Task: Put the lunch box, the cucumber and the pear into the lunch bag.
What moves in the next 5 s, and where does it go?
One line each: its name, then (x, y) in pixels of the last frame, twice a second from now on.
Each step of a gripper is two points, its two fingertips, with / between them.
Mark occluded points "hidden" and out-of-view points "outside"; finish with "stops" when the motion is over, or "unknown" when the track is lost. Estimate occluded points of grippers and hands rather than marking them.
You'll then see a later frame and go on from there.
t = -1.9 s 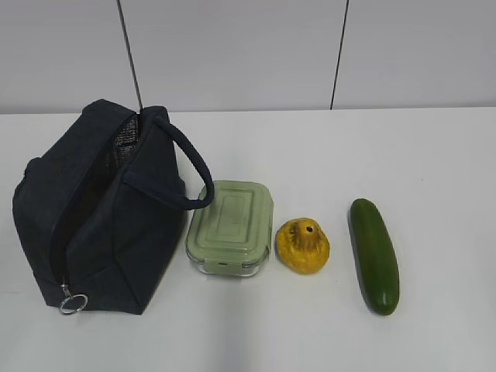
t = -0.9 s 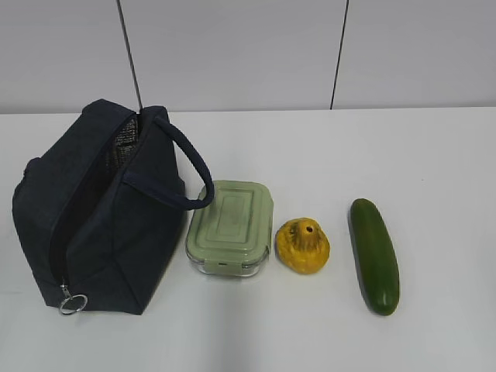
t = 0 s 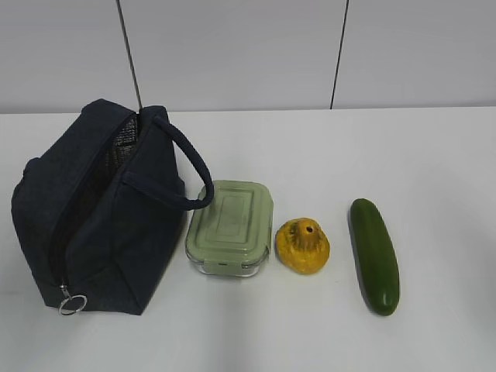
green cucumber: (375, 257) (375, 257) (375, 257) (375, 257) (375, 257) (376, 257) (360, 165) (296, 121) (195, 94) (99, 73) (116, 132)
robot's left gripper: outside (8, 148)/(37, 156) (12, 94)/(34, 91) (0, 102)/(23, 102) outside/(22, 99) outside/(18, 103) outside/(22, 141) (10, 173)/(33, 175) (37, 186)/(38, 186) (40, 181)/(40, 181) (40, 181)/(40, 181)
robot's right gripper: outside (463, 193)/outside (392, 186)/(421, 187) (362, 205)/(401, 207) (350, 224)/(387, 227) (351, 235)/(375, 233) (337, 145)/(362, 145) (270, 97)/(294, 101) (131, 26)/(162, 36) (71, 33)/(102, 39) (80, 96)/(113, 95)

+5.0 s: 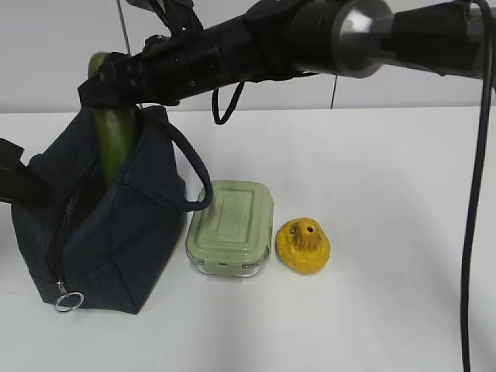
yellow pear: (302, 246) (302, 246) (302, 246) (302, 246) (302, 246) (247, 196) (180, 136) (114, 77) (105, 129) (109, 192) hidden
robot's right gripper: (80, 96)/(113, 95) (149, 78)/(183, 67) (281, 151)/(316, 138) (285, 233)/(317, 216) (293, 236)/(321, 217) (293, 250)/(320, 231) (308, 215)/(317, 209) (153, 58)/(165, 56) (114, 161)/(124, 156) (105, 162)/(141, 143) (242, 132)/(271, 126)

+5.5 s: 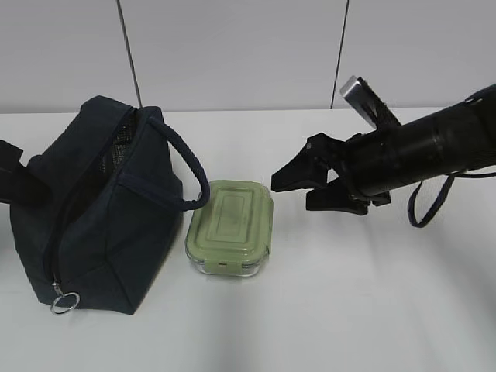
lunch box with green lid: (229, 228) (229, 228) (229, 228) (229, 228) (229, 228) (225, 232) (235, 107) (82, 69) (138, 157) (132, 177) (118, 191)
robot's left gripper: (39, 181)/(39, 181) (40, 179)/(40, 179) (41, 178)/(41, 178) (41, 178)/(41, 178) (40, 177)/(41, 177) (40, 177)/(41, 177) (40, 176)/(40, 176) (41, 169)/(41, 169) (42, 167)/(42, 167) stops
robot's right gripper: (274, 187)/(302, 203) (257, 217)/(282, 240) (250, 209)/(273, 231) (243, 205)/(267, 225) (238, 218)/(261, 237) (241, 223)/(254, 236) (267, 105)/(280, 118) (88, 36)/(118, 51) (146, 150)/(171, 149) (147, 171)/(174, 168) (130, 100)/(170, 98)

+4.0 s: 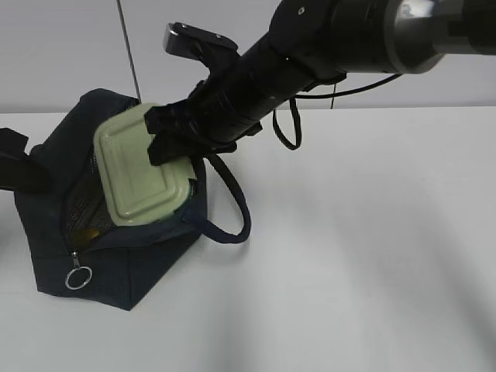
dark blue lunch bag: (107, 202) (105, 201) (102, 200) (111, 202) (150, 207) (211, 215) (222, 225) stops
lunch box with green lid: (145, 165) (131, 179) (117, 192) (121, 195) (158, 200) (224, 215) (226, 220) stops
robot's left gripper: (42, 167)/(42, 167) (44, 165)/(44, 165) (43, 164)/(43, 164) (46, 165)/(46, 165) (98, 171)/(98, 171) (143, 164)/(147, 164) (121, 129)/(145, 135) (63, 138)/(90, 152) (22, 163)/(48, 179) (22, 162)/(48, 177) (23, 161)/(48, 174)
robot's right gripper: (151, 155)/(177, 154) (142, 172)/(171, 169) (133, 100)/(174, 97) (155, 166)/(176, 163) (220, 169)/(220, 169) (269, 185)/(276, 183) (255, 151)/(298, 135) (260, 197)/(305, 168) (193, 344)/(233, 286) outside/(202, 340) (142, 370)/(173, 335)

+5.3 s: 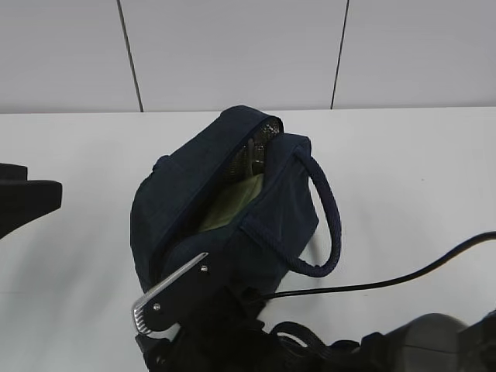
robot's left gripper: (23, 160)/(48, 173) (23, 160)/(49, 173) (24, 160)/(49, 173) (24, 161)/(49, 174) (28, 165)/(49, 176) (67, 214)/(82, 231) (130, 243)/(143, 266) (152, 221)/(161, 236) (158, 229)/(159, 230) stops
robot's right gripper: (139, 355)/(170, 324) (133, 350)/(164, 320) (157, 330)/(161, 327) (150, 326)/(150, 326) (145, 264)/(145, 264) (143, 205)/(143, 205) (161, 201)/(161, 201) (158, 205)/(158, 205) (168, 182)/(168, 182) (207, 116)/(207, 116) (270, 78)/(270, 78)

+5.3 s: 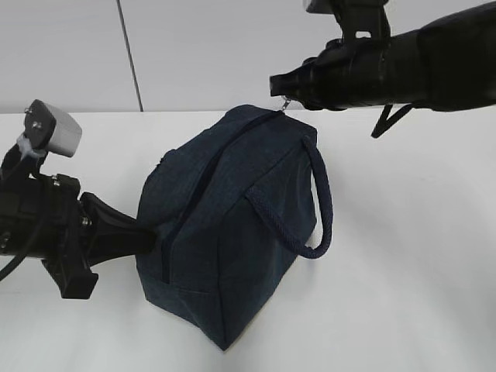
robot's left gripper: (159, 233)/(160, 233) (157, 231)/(157, 231) (148, 211)/(160, 228) (55, 208)/(76, 232) outside outside stops
robot's right gripper: (290, 89)/(290, 89) (302, 139)/(302, 139) (281, 110)/(306, 115) (320, 108)/(353, 103) outside outside outside stops

